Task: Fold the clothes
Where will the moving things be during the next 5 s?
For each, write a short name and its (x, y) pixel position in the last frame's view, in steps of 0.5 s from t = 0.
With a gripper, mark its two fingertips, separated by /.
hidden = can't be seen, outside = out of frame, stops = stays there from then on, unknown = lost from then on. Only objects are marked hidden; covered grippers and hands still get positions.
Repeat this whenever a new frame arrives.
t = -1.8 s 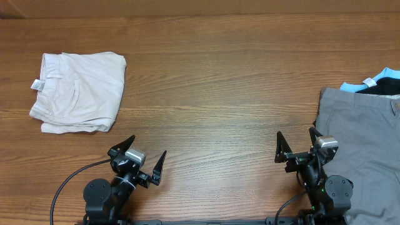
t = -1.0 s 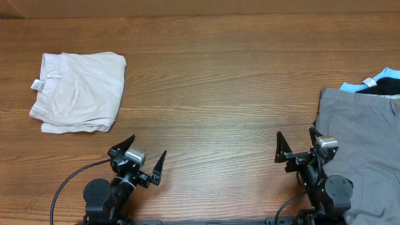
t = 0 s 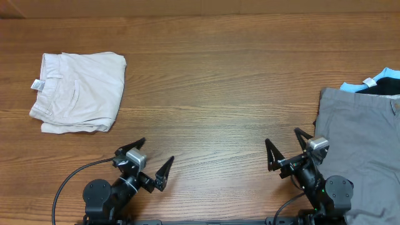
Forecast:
gray shorts: (365, 155) (365, 155) (365, 155) (365, 155) (365, 155) (365, 155) (359, 152) (323, 142) (288, 133) (283, 134) (283, 134)
robot's left gripper: (146, 140)/(173, 157) (138, 125)/(169, 147) (138, 80)/(167, 82) (142, 79)/(169, 78) (138, 77)/(167, 77) (137, 77)/(166, 76) (137, 78)/(166, 78) (136, 79)/(165, 78) (107, 81)/(136, 75) (111, 81)/(140, 76) (133, 82)/(164, 82)
robot's right gripper: (266, 140)/(294, 129) (274, 139)/(300, 124) (272, 96)/(301, 101) (303, 82)/(324, 97) (311, 91)/(328, 104) (323, 102)/(323, 103) (327, 84)/(327, 84) (240, 79)/(240, 79) (162, 123)/(178, 116) (216, 83)/(223, 84) (244, 75)/(244, 75)

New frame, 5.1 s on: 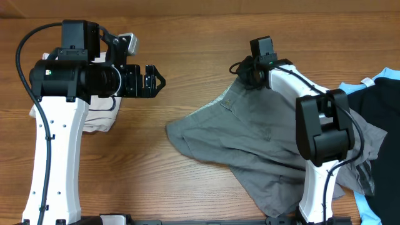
gray shorts: (283, 134) (283, 134) (283, 134) (283, 134) (283, 134) (283, 134) (282, 133) (237, 101) (210, 83) stops
robot's left gripper: (134, 83)/(164, 82) (133, 83)/(163, 83) (152, 62)/(180, 66) (208, 75)/(227, 81) (222, 81)/(235, 87) (227, 90)/(236, 93) (227, 86)/(227, 86) (150, 58)/(150, 58) (156, 56)/(156, 56) (153, 52)/(153, 52) (153, 54)/(153, 54)
robot's right gripper: (243, 73)/(243, 73) (191, 75)/(191, 75) (238, 54)/(247, 58) (271, 70)/(288, 76) (273, 78)/(287, 83) (273, 79)/(287, 84) (273, 79)/(287, 84) (274, 80)/(289, 85) (266, 121)/(277, 125) (246, 157)/(263, 163) (238, 161)/(248, 164)

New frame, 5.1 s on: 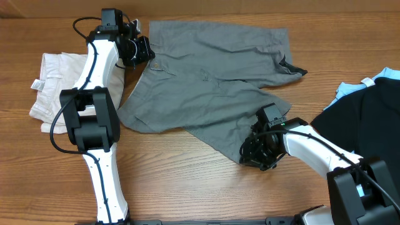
gray shorts: (210, 83) (210, 83) (210, 83) (211, 86) (213, 93) (214, 94) (214, 94) (214, 94) (214, 94) (213, 98) (208, 115)
robot's left gripper: (153, 54)/(153, 54) (152, 54)/(153, 54) (152, 54)/(153, 54) (152, 55)/(153, 54) (151, 55)/(153, 54) (129, 67)/(151, 57) (122, 61)/(142, 53) (105, 83)/(135, 77) (127, 140)/(153, 129) (137, 142)/(137, 142) (133, 171)/(133, 171)
robot's right gripper: (241, 163)/(246, 164) (260, 179)/(260, 179) (234, 159)/(250, 163) (243, 167)/(243, 167) (267, 184)/(267, 184) (259, 172)/(275, 178) (270, 126)/(293, 139) (277, 117)/(299, 132) (275, 115)/(298, 129) (275, 115)/(298, 128) (277, 98)/(300, 112)

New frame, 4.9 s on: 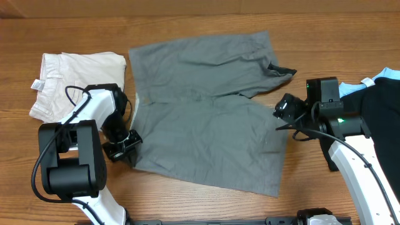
gray shorts: (209, 113) (206, 122) (206, 122) (206, 123) (207, 124) (212, 124) (217, 123) (221, 123) stops
robot's left gripper: (133, 166)/(133, 166) (134, 181)/(137, 180) (127, 174)/(146, 165) (124, 123)/(148, 112) (135, 108)/(159, 101) (146, 117)/(170, 112) (146, 117)/(170, 111) (146, 117)/(170, 111) (146, 117)/(170, 111) stops
robot's right gripper: (277, 106)/(301, 120) (274, 80)/(291, 92) (283, 77)/(293, 86) (289, 100)/(292, 102) (287, 63)/(299, 69) (265, 76)/(276, 81) (280, 68)/(280, 68) (294, 66)/(311, 76) (300, 83)/(313, 91) (291, 86)/(308, 91) (294, 80)/(313, 83)

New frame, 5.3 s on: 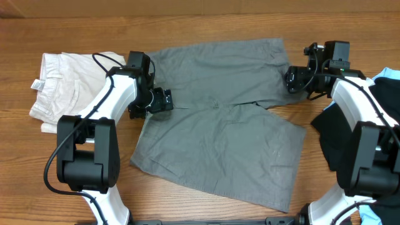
robot's right gripper: (285, 78)/(306, 80) (279, 87)/(296, 89) (273, 77)/(290, 78) (273, 83)/(283, 83) (283, 73)/(283, 73) (291, 73)/(299, 75) (286, 87)/(303, 86) (294, 100)/(315, 103) (286, 93)/(306, 97) (280, 93)/(290, 94) (285, 96)/(285, 96)

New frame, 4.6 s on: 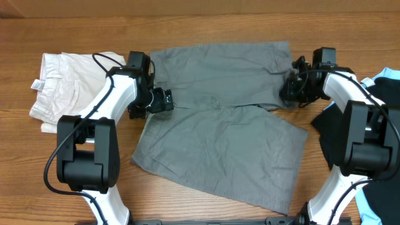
gray shorts: (223, 123) (223, 124) (239, 122) stops
robot's left gripper: (145, 114)/(172, 108) (145, 115)/(171, 109) (145, 114)/(172, 108) (145, 113)/(172, 107) (146, 112)/(172, 106) (145, 113)/(172, 107) (146, 113)/(173, 108) (154, 86)/(180, 82) (147, 102)/(175, 99) (129, 127)/(159, 121) (141, 148)/(154, 143)
robot's right gripper: (280, 95)/(285, 95) (291, 87)/(291, 87) (315, 83)/(318, 84) (318, 101)/(331, 110) (296, 104)/(303, 108) (305, 103)/(307, 105) (317, 98)/(322, 103) (295, 103)/(296, 104) (313, 127)/(316, 130) (316, 118)/(332, 134) (303, 144)/(316, 158)

